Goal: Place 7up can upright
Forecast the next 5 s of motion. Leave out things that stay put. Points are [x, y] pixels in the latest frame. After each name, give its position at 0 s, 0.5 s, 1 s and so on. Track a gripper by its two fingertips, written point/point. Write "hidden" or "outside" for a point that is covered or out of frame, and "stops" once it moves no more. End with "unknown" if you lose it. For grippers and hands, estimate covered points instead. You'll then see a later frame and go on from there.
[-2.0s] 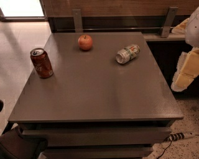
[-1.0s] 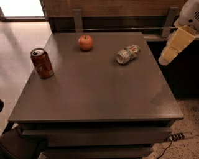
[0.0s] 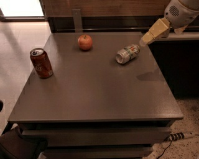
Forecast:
robot gripper: [141, 44]/[177, 34] [140, 42]/[177, 34] [140, 41]/[178, 35] [135, 36]/[176, 41] [126, 33]/[168, 45] [117, 32]/[158, 46] [111, 32]/[150, 49] [111, 32]/[149, 49] [112, 33]/[147, 51] [114, 33]/[146, 53] [113, 33]/[144, 55]

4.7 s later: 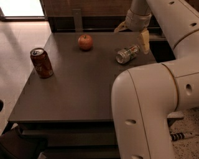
silver 7up can: [128, 54] [128, 54] [128, 54] [128, 54] [128, 54] [127, 53] [128, 51] [130, 47] [135, 40] [140, 33] [139, 28]
robot gripper: [114, 32]/[146, 53] [113, 33]/[143, 55] [114, 39]/[140, 61] [116, 46]/[137, 64] [119, 51]/[130, 62] [118, 51]/[130, 62] [119, 49]/[130, 60] [121, 45]/[133, 56] [124, 39]/[139, 50] [128, 33]/[144, 43] [127, 29]/[144, 39]

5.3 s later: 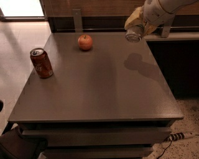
silver 7up can: [136, 26] [134, 24] [133, 24] [130, 23] [126, 23] [123, 23] [121, 26] [121, 28] [119, 30] [117, 37] [115, 44]
robot gripper: [126, 28]/[143, 36] [124, 28]/[141, 34] [123, 29]/[141, 33] [120, 28]/[134, 30] [117, 28]/[128, 27] [114, 29]/[123, 25] [113, 34]/[121, 27] [113, 36]/[121, 29] [111, 39]/[119, 31] [109, 45]/[117, 37] [108, 51]/[115, 43]

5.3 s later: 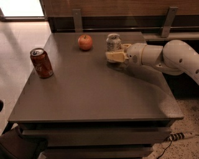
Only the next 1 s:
silver 7up can: [114, 48] [112, 51] [111, 53]
robot gripper: [106, 56]/[114, 47] [105, 58]/[112, 50] [103, 61]/[111, 52]

